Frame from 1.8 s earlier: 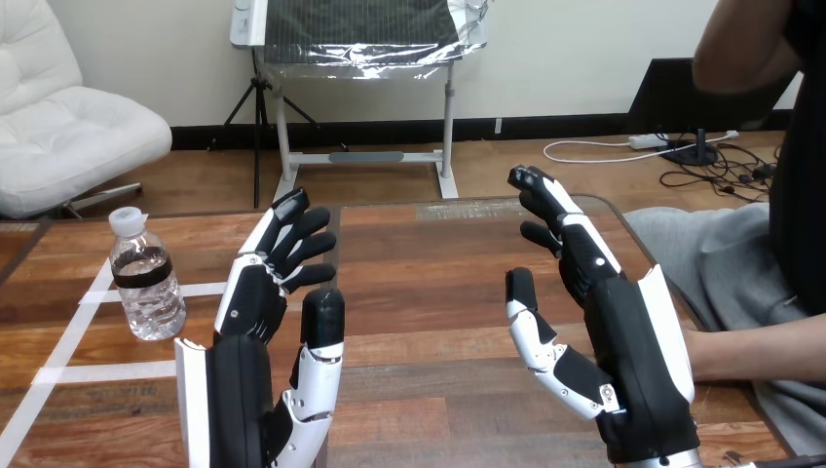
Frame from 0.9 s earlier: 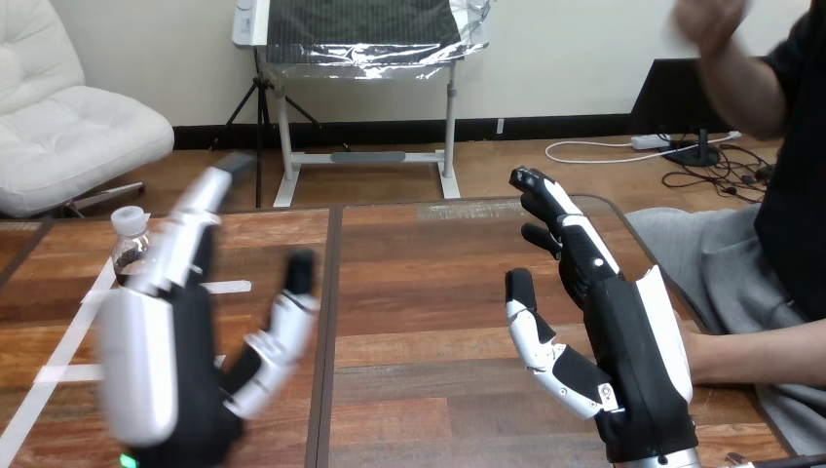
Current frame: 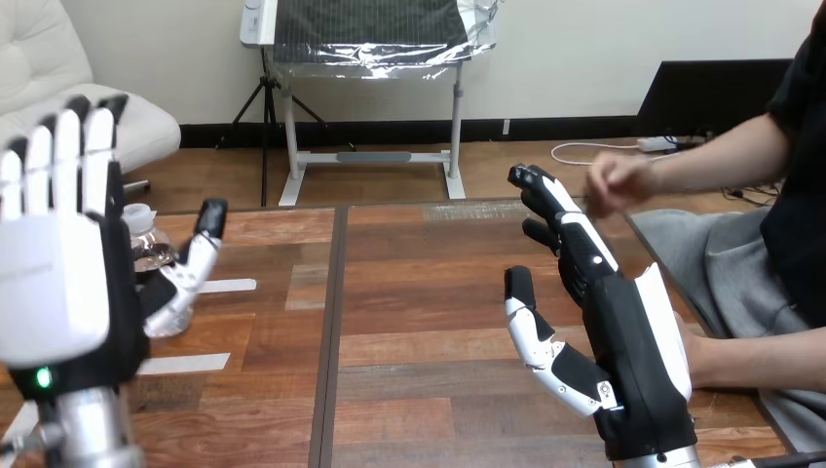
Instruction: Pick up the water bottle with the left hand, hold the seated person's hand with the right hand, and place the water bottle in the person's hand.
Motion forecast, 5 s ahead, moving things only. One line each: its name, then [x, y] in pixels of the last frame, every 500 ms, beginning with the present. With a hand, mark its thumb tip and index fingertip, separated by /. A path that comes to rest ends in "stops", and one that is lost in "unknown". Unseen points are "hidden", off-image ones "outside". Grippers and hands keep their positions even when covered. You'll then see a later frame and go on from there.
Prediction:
left robot hand: [217, 202]/[124, 97] [199, 182]/[112, 84] [186, 178]/[108, 97] [205, 197]/[139, 127] [216, 202]/[153, 135] [217, 208]/[156, 149] [210, 211]/[148, 158] [206, 220]/[143, 171] [202, 230]/[138, 184] stops
right robot hand: [518, 269]/[511, 172] [518, 269]/[512, 172] [518, 268]/[511, 171] [514, 265]/[503, 172] [513, 265]/[498, 178] [514, 265]/[493, 184] [512, 266]/[489, 190] [513, 268]/[488, 195] [513, 270]/[486, 199] [515, 272]/[486, 203] [518, 273]/[487, 208]
human hand on the left: [607, 181]/[592, 190] [596, 195]/[587, 211] [582, 207]/[574, 216] [577, 213]/[568, 220] stops

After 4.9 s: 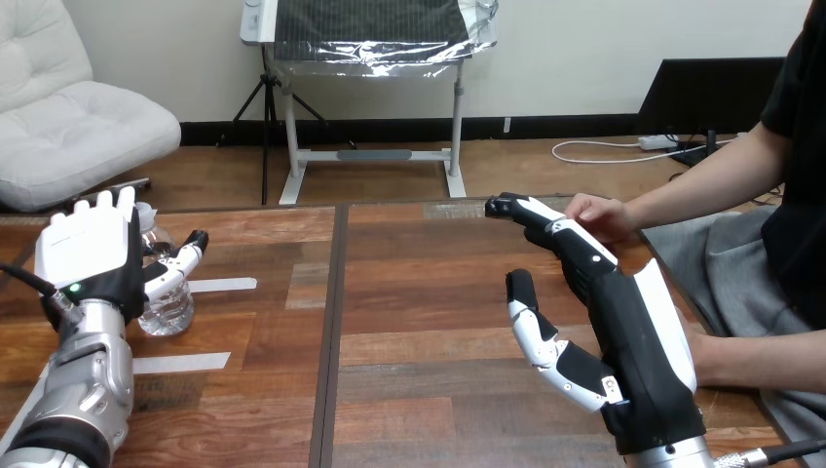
clear water bottle with black band: [157, 274] [159, 273] [164, 272] [170, 270] [179, 270] [186, 271] [189, 272] [194, 274] [208, 278] [234, 287] [257, 295]
left robot hand: [201, 233]/[136, 190] [205, 233]/[138, 189] [209, 230]/[147, 191] [214, 226]/[159, 193] [224, 226]/[172, 195] [232, 229]/[178, 195] [234, 231]/[180, 195] [239, 235]/[187, 196] [253, 242]/[203, 198] [277, 254]/[230, 205] [299, 266]/[255, 212]
right robot hand: [519, 273]/[488, 207] [516, 274]/[481, 213] [514, 275]/[479, 217] [513, 276]/[477, 219] [512, 277]/[475, 223] [512, 277]/[473, 226] [511, 278]/[472, 228] [509, 277]/[470, 228] [508, 273]/[470, 224] stops

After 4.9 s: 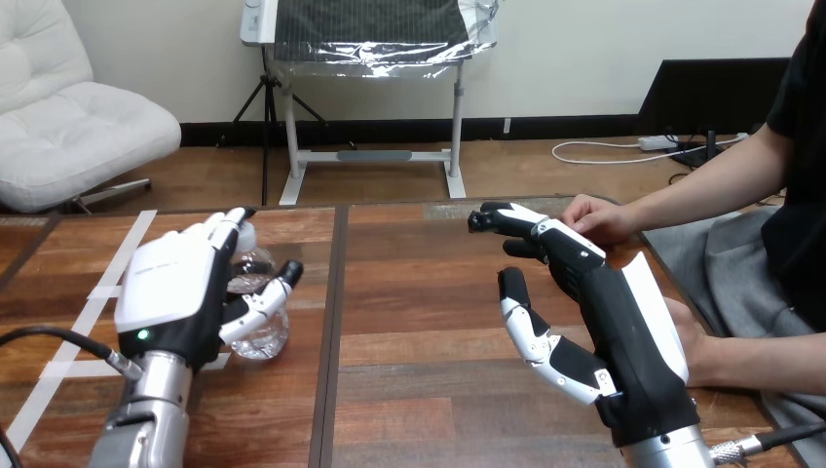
clear water bottle with black band: [254, 293] [267, 301] [272, 304] [270, 305] [267, 307] [264, 308] [259, 307] [255, 305] [250, 303] [241, 301] [239, 301]
left robot hand: [296, 264]/[252, 211] [311, 275]/[270, 217] [320, 284]/[280, 221] [315, 287]/[275, 224] [312, 288]/[270, 223] [308, 288]/[265, 223] [303, 285]/[259, 220] [298, 283]/[252, 217] [294, 284]/[243, 214] [291, 285]/[232, 208] [300, 281]/[237, 200]

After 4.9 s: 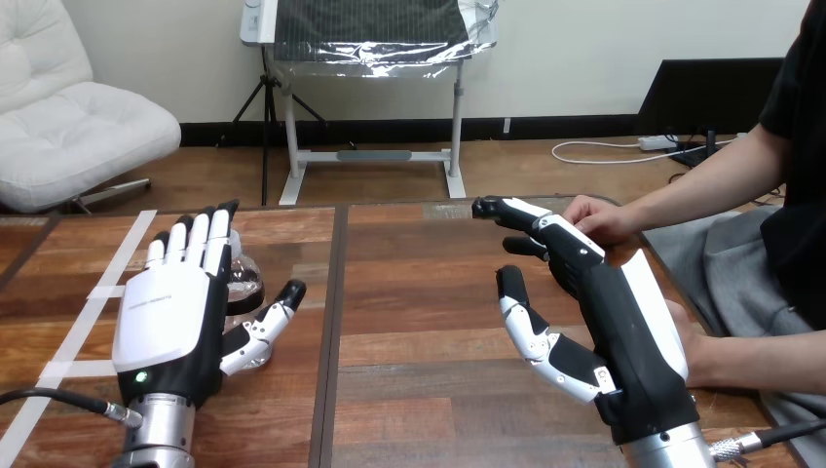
left robot hand: [299, 282]/[236, 202] [298, 277]/[234, 194] [292, 268]/[226, 189] [282, 256]/[209, 184] [259, 244]/[173, 187] [247, 244]/[146, 203] [251, 250]/[147, 216] [264, 254]/[166, 225] [275, 260]/[183, 237] [287, 268]/[196, 243] [296, 275]/[208, 247]

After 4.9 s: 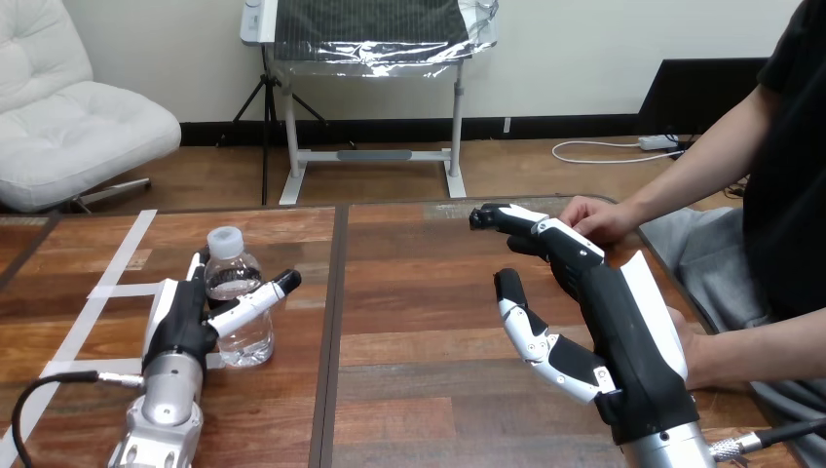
clear water bottle with black band: [239, 299] [244, 296] [236, 293] [228, 292] [228, 293] [227, 295] [227, 296] [232, 293] [250, 289] [266, 285] [281, 281]
left robot hand: [296, 274]/[206, 248] [300, 277]/[213, 243] [285, 287]/[212, 253] [272, 293]/[210, 262] [272, 292]/[207, 263] [271, 290]/[205, 264] [272, 290]/[204, 265] [277, 286]/[208, 261] [296, 282]/[223, 254] [314, 278]/[238, 247] [331, 276]/[252, 239]
right robot hand: [506, 271]/[471, 219] [508, 274]/[474, 219] [511, 275]/[476, 221] [514, 275]/[479, 221] [517, 273]/[482, 219] [521, 271]/[486, 217] stops

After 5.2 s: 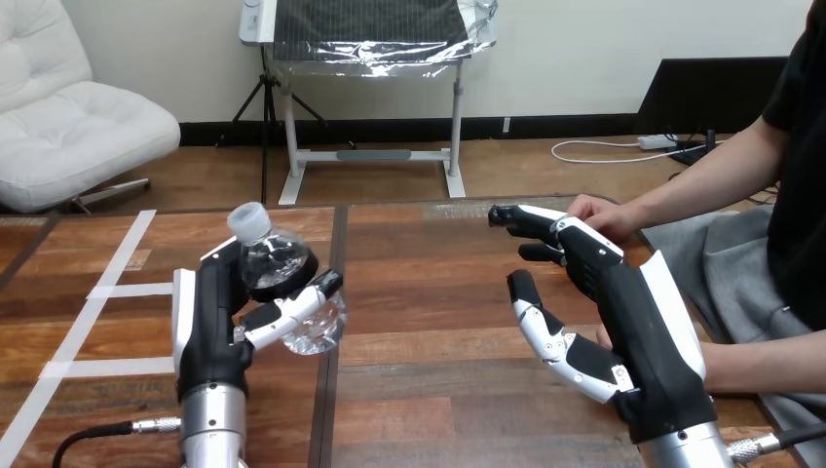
clear water bottle with black band: [288, 279] [298, 268] [308, 255] [318, 236] [323, 225] [325, 220] [319, 222] stops
left robot hand: [338, 275]/[258, 235] [350, 265]/[268, 221] [365, 253]/[275, 207] [380, 237]/[281, 185] [388, 228]/[283, 172] stops
right robot hand: [519, 273]/[490, 216] [516, 278]/[497, 219] [523, 312]/[525, 234] [583, 354]/[588, 249] [639, 368]/[640, 248] [687, 363]/[680, 240] [718, 380]/[705, 257] [745, 403]/[711, 288] [733, 423]/[705, 312] [736, 428]/[698, 323] [746, 439]/[711, 334]

